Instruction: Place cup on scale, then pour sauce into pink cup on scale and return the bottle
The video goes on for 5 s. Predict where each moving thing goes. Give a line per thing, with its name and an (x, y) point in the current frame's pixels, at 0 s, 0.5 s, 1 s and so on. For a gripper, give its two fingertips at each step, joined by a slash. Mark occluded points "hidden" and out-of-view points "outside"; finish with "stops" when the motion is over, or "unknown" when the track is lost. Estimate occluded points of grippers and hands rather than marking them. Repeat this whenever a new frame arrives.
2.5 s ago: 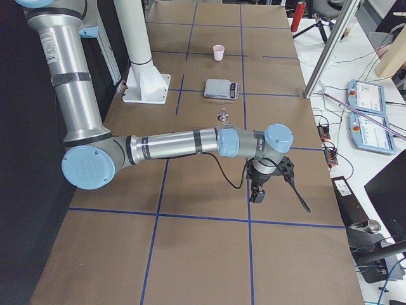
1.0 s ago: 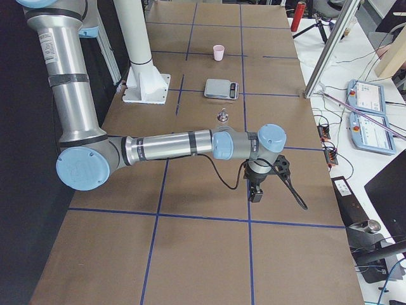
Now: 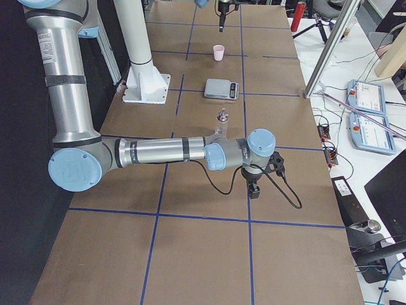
pink cup: (218, 53) (218, 53) (218, 53) (219, 53) (222, 52) (222, 55) (220, 65) (219, 75) (220, 78) (222, 80) (222, 81)
robot's left gripper: (223, 31)/(221, 36) (223, 40)/(221, 44) (220, 45)/(218, 49) (218, 49)/(218, 50) (221, 49)/(221, 49) (223, 54)/(223, 55) (220, 68)/(220, 68) (218, 73)/(218, 73) (220, 75)/(220, 75) (221, 75)/(221, 77) (216, 61)/(217, 65)
robot's right gripper: (244, 174)/(250, 194) (244, 173)/(249, 193) (244, 173)/(249, 193) (243, 173)/(248, 192) (243, 171)/(249, 191) (244, 162)/(249, 181) (243, 157)/(247, 176) (242, 156)/(246, 175) (240, 156)/(244, 175) (240, 155)/(244, 174) (236, 145)/(240, 163)

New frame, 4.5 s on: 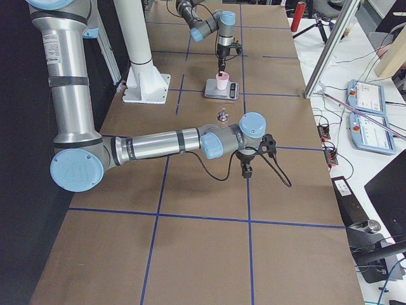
robot's left gripper: (220, 75)/(221, 76) (216, 59)/(216, 64) (219, 53)/(220, 57) (222, 51)/(223, 55) (226, 46)/(227, 50) (228, 42)/(228, 46) (230, 38)/(229, 42) stops
robot's right gripper: (240, 155)/(244, 174) (235, 142)/(239, 161) (222, 122)/(225, 139) (208, 117)/(211, 132) (202, 118)/(204, 131) (201, 121)/(201, 135) (206, 123)/(205, 136) (209, 125)/(208, 138) (213, 125)/(212, 138) (216, 124)/(215, 136) (219, 124)/(218, 137)

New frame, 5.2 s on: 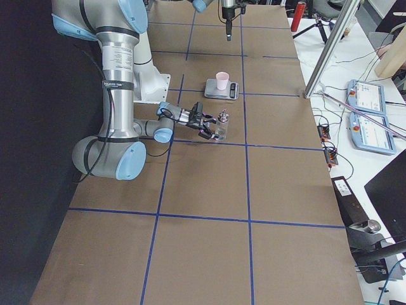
clear sauce bottle with metal spout: (221, 126) (221, 126) (221, 126) (221, 126) (221, 126) (223, 117) (224, 108) (225, 100) (225, 93) (225, 86) (225, 84)
robot's left gripper: (230, 37)/(229, 42) (230, 37)/(229, 41) (230, 37)/(229, 41) (230, 36)/(229, 41) (229, 35)/(228, 40) (228, 34)/(227, 39) (227, 33)/(226, 38) (228, 33)/(227, 37) (234, 23)/(231, 28) (236, 19)/(233, 24) (237, 18)/(233, 24)
robot's right gripper: (220, 125)/(219, 137) (221, 124)/(220, 136) (223, 125)/(222, 137) (225, 125)/(224, 137) (226, 126)/(225, 136) (228, 119)/(229, 128) (230, 106)/(231, 115) (231, 100)/(232, 108) (231, 92)/(233, 97) (230, 91)/(232, 93) (228, 89)/(231, 88)

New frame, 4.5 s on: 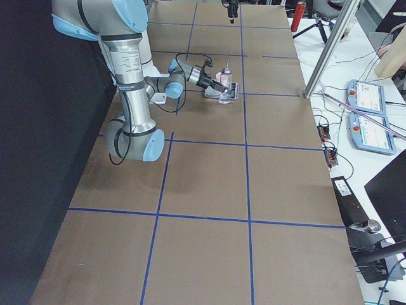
robot's right gripper: (229, 91)/(231, 93) (228, 89)/(231, 88) (229, 88)/(232, 85) (230, 92)/(233, 86) (231, 93)/(235, 85) (232, 93)/(236, 84) (233, 91)/(236, 81) (234, 89)/(237, 78) stops

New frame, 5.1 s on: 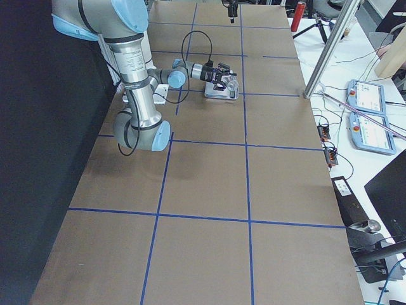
clear sauce bottle with metal spout: (230, 82) (228, 82) (227, 82) (226, 86) (225, 101) (224, 116) (224, 122) (223, 126) (223, 130) stops
robot's right gripper: (234, 87)/(237, 76) (233, 88)/(236, 79) (232, 90)/(234, 85) (229, 91)/(231, 92) (230, 103)/(231, 109) (229, 118)/(228, 127) (228, 125)/(227, 134) (228, 127)/(228, 136) (229, 131)/(228, 139) stops

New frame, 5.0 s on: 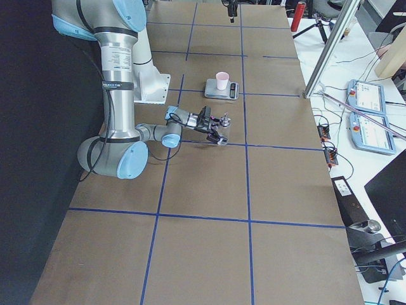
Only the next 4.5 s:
robot's left gripper: (236, 18)/(233, 24) (236, 18)/(233, 24) (235, 17)/(232, 22) (234, 17)/(231, 22) (234, 17)/(231, 22) (234, 17)/(231, 22) (235, 18)/(232, 23) (242, 12)/(239, 18) (249, 0)/(245, 6) outside
robot's right gripper: (228, 128)/(227, 141) (223, 127)/(222, 140) (213, 126)/(213, 139) (202, 132)/(203, 145) (199, 146)/(201, 161) (204, 155)/(206, 171) (221, 164)/(224, 181) (250, 171)/(254, 190) (252, 179)/(257, 201) (243, 189)/(251, 211)

